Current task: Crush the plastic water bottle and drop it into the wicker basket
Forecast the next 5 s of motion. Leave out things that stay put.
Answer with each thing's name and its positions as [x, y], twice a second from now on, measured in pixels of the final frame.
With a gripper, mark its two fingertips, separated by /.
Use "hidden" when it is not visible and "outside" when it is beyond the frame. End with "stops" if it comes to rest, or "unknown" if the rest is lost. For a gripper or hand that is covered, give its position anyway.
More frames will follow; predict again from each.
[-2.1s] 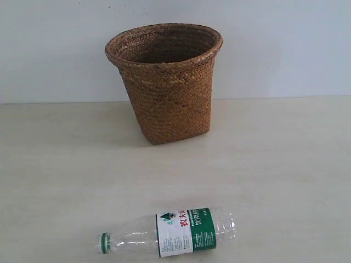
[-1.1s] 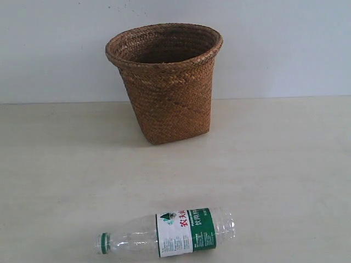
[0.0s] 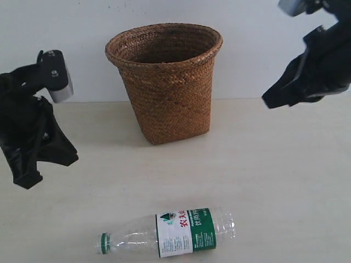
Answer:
robot's left gripper: [74, 157]/[74, 159] [93, 177]/[88, 214] [117, 211]/[110, 251] [118, 220]/[112, 256] [116, 229]/[113, 249] [115, 231]/[114, 251] stops
robot's right gripper: [260, 106]/[260, 106] [210, 156]/[210, 156] [202, 181]/[202, 180] [200, 183]/[200, 183] [195, 193]/[195, 193] [176, 193]/[176, 193] [181, 215]/[181, 215] [187, 235]/[187, 235] [186, 238]/[186, 238] [182, 199]/[182, 199] [160, 211]/[160, 211]

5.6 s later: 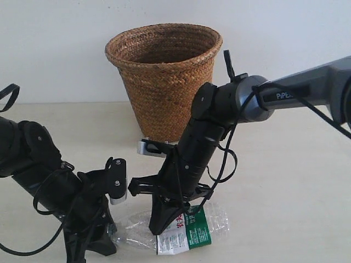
clear plastic water bottle: [168, 231] [168, 232] [170, 229] [168, 159] [166, 72] [165, 20] hidden hidden hidden hidden hidden
robot's left gripper: [114, 234]/[113, 253] [114, 234]/[113, 253] [114, 234]/[113, 253] [115, 224]/[114, 243] [128, 155]/[127, 174] [121, 8]/[146, 40] [89, 79]/[90, 81] [32, 104]/[34, 105] outside outside outside
robot's right gripper: [155, 234]/[155, 234] [158, 237]/[158, 237] [161, 230]/[161, 230] [190, 170]/[190, 170] [322, 165]/[322, 165] [304, 157]/[304, 158] [299, 159]/[299, 159] outside outside outside outside

